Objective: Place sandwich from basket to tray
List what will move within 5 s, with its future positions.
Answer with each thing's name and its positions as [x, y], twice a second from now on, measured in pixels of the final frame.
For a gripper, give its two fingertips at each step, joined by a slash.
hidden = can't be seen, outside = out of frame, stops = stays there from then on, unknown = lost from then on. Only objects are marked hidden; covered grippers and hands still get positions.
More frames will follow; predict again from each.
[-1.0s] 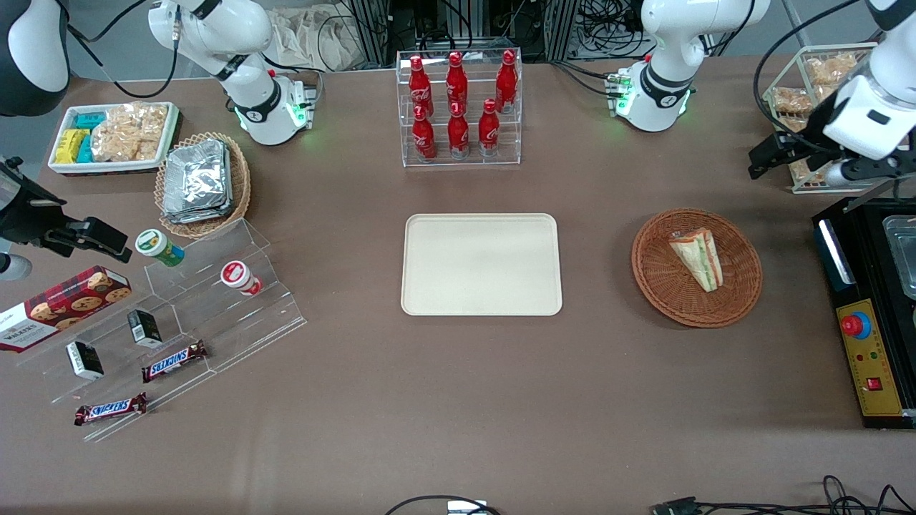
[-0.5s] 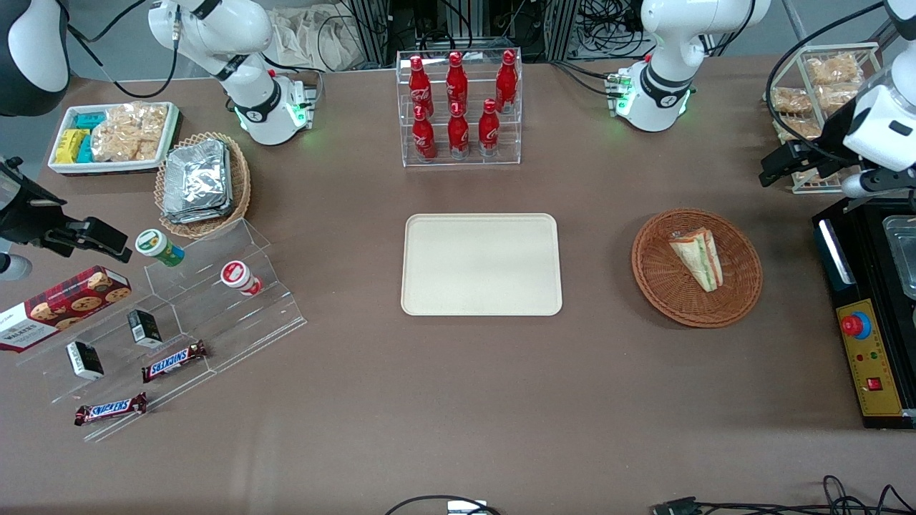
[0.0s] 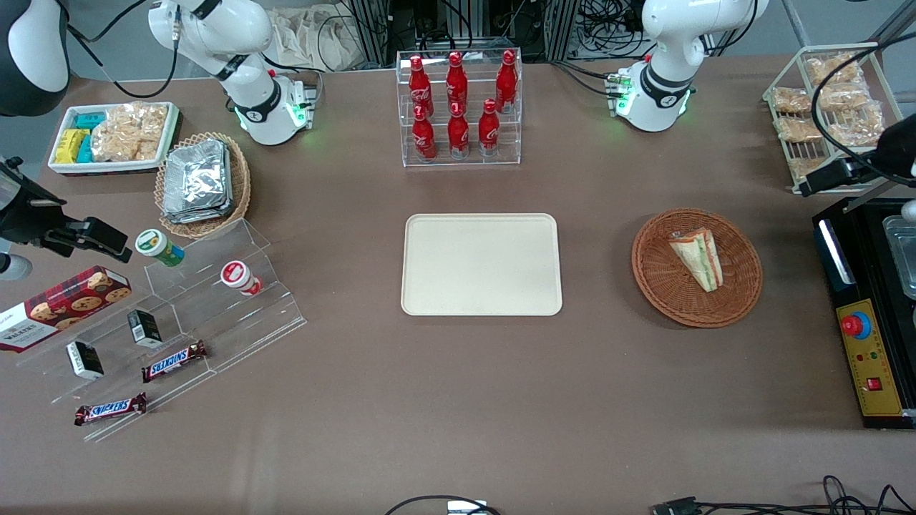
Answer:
wrapped triangular sandwich: [698, 257] [698, 257] [698, 257] [698, 257] [703, 255] [709, 251] [777, 206] [666, 209] [569, 226] [545, 254] [538, 266]
gripper: [803, 191]/[855, 178] [758, 241]/[801, 227] [706, 254]/[741, 238] [683, 262]/[715, 246] [682, 261]/[705, 249] [699, 251]/[710, 246] [773, 198]/[783, 195] [673, 184]/[684, 184] [561, 186]/[571, 188] [537, 230]/[545, 232] [540, 253]/[547, 254]

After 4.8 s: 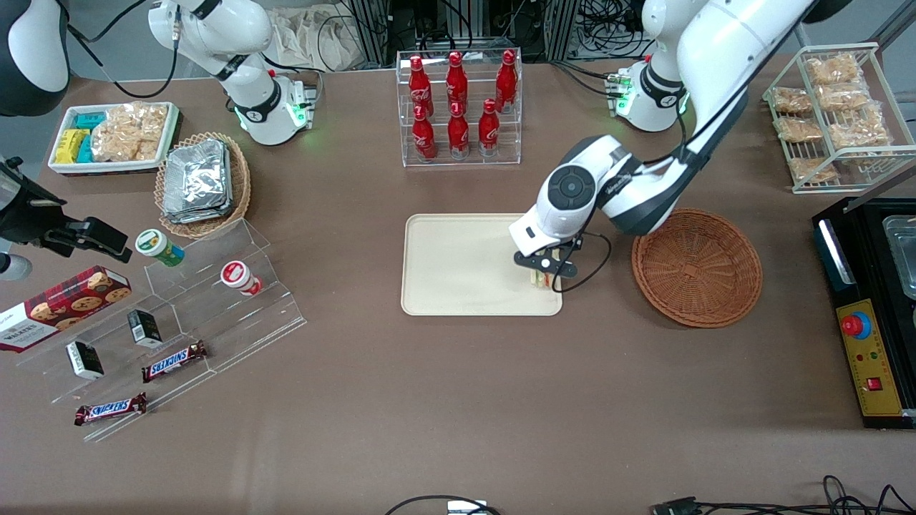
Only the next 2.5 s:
gripper: [542, 245]/[549, 247] [532, 255]/[540, 256] [524, 256]/[547, 258] [543, 249]/[586, 247] [678, 231]/[731, 227] [761, 220]/[815, 210]

